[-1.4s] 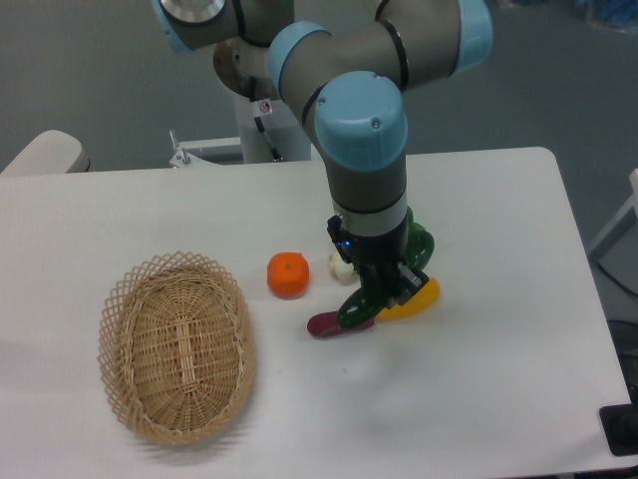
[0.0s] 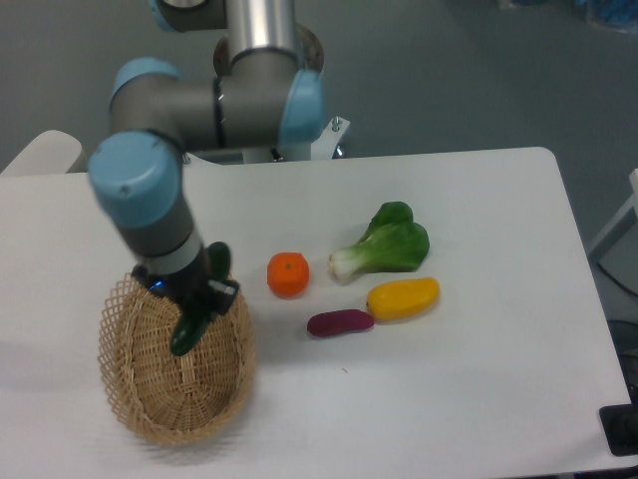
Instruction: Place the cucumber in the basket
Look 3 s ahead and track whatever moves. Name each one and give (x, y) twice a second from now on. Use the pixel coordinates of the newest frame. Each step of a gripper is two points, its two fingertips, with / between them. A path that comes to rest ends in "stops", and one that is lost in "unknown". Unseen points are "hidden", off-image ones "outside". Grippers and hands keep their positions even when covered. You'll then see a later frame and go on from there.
dark green cucumber: (200, 298) (165, 325) (164, 335) (166, 348) stops
gripper: (205, 311)/(188, 307) (175, 341)/(158, 338) (175, 352)/(157, 348) (186, 360)/(132, 346) (246, 361)/(185, 346) (362, 318)/(305, 289) (450, 279)/(404, 236)

